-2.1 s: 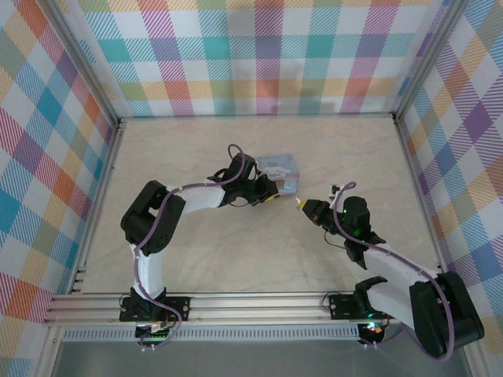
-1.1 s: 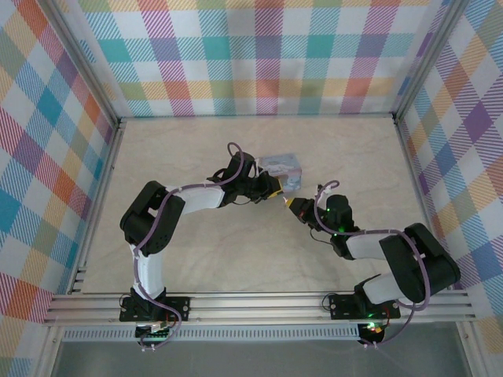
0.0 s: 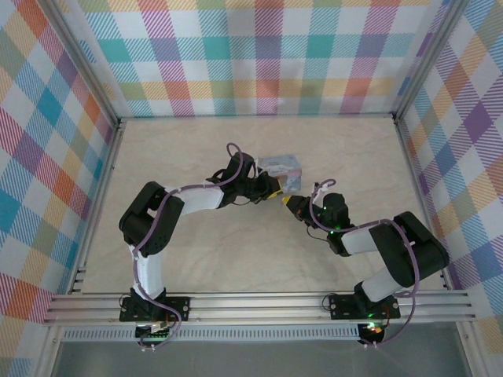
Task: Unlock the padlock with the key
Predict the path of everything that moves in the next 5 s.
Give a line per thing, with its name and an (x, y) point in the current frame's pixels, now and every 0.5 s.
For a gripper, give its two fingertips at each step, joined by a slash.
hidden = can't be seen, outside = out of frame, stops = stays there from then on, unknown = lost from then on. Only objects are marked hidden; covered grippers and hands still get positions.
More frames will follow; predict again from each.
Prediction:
light blue cartoon tin box: (280, 175) (279, 175) (277, 172) (276, 170) (274, 168) (273, 167) (274, 168) stops
small silver key: (284, 199) (283, 197) (280, 194) (280, 192) (279, 190) stops
robot's left gripper: (280, 190)/(281, 189) (280, 188)/(281, 187) (278, 186)/(279, 185) (278, 184)/(279, 183) (277, 182)/(278, 181) stops
robot's right gripper: (285, 199)/(285, 199) (285, 197)/(285, 198) (282, 195)/(282, 195) (282, 193)/(283, 193) (281, 191)/(281, 192) (281, 190)/(281, 190) (282, 190)/(282, 191) (281, 189)/(281, 189) (280, 189)/(280, 189) stops

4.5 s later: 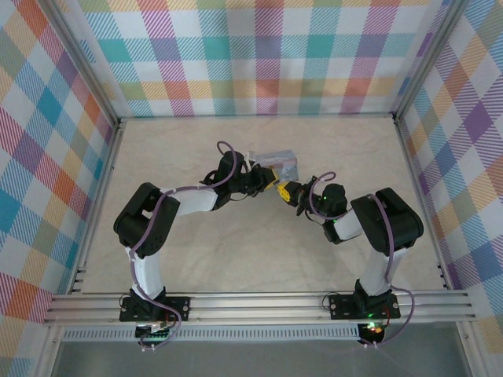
light blue cartoon tin box: (275, 170) (275, 172) (275, 174) (275, 177) stops
small silver key: (278, 186) (279, 188) (279, 190) (281, 194) (278, 196) (277, 196) hidden hidden hidden hidden hidden
small blue padlock: (276, 181) (276, 184) (276, 186) (277, 191) (275, 192) (274, 193) hidden hidden hidden hidden hidden
robot's left gripper: (277, 180)/(278, 179) (277, 180)/(278, 179) (277, 180)/(278, 179) (275, 194)/(277, 193) (275, 196)/(276, 195) (275, 196)/(276, 195) (276, 196)/(277, 195) (276, 196)/(277, 195) (276, 196)/(277, 195) (275, 197)/(277, 195) (268, 203)/(275, 199)
robot's right gripper: (280, 185)/(280, 186) (279, 185)/(279, 185) (279, 186)/(279, 186) (286, 197)/(287, 203) (292, 193)/(298, 197) (277, 209)/(290, 207) (273, 203)/(284, 200) (271, 203)/(281, 200) (272, 204)/(278, 202) (275, 203)/(275, 203) (273, 209)/(273, 209)

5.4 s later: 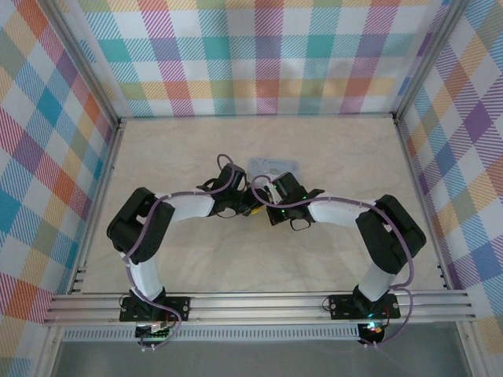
robot's left gripper: (261, 207)/(268, 202) (244, 193)/(252, 188) (243, 175)/(251, 170) (244, 178)/(252, 173) (245, 178)/(253, 173) (245, 178)/(253, 173) (245, 178)/(253, 173) (245, 178)/(253, 173) (234, 179)/(243, 173) (218, 185)/(238, 173) (212, 190)/(233, 180)
robot's right gripper: (271, 213)/(271, 213) (274, 217)/(275, 217) (275, 215)/(275, 215) (274, 216)/(274, 216) (272, 213)/(272, 212) (270, 213)/(271, 212) (269, 212)/(269, 211) (267, 210)/(267, 210) (266, 204)/(266, 204) (274, 196)/(275, 196) (313, 189)/(313, 189)

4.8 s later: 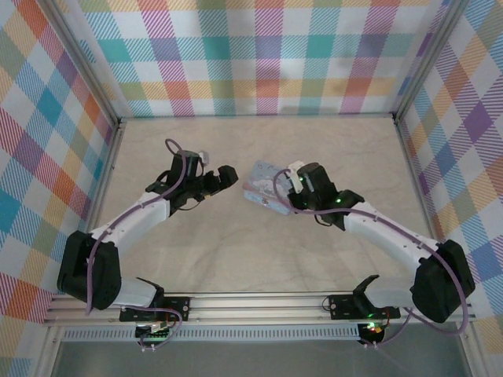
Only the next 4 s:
robot's left gripper: (214, 188)/(235, 177) (211, 193)/(232, 183) (211, 193)/(233, 184) (211, 194)/(232, 184) (203, 193)/(227, 183) (165, 179)/(194, 175) (152, 191)/(180, 186) stops
robot's right gripper: (294, 189)/(295, 189) (336, 195)/(337, 195) (335, 198)/(335, 198) (330, 198)/(335, 198) (324, 181)/(353, 185) (335, 184)/(365, 187) (343, 185)/(371, 189) (337, 182)/(364, 184) (336, 181)/(362, 183)

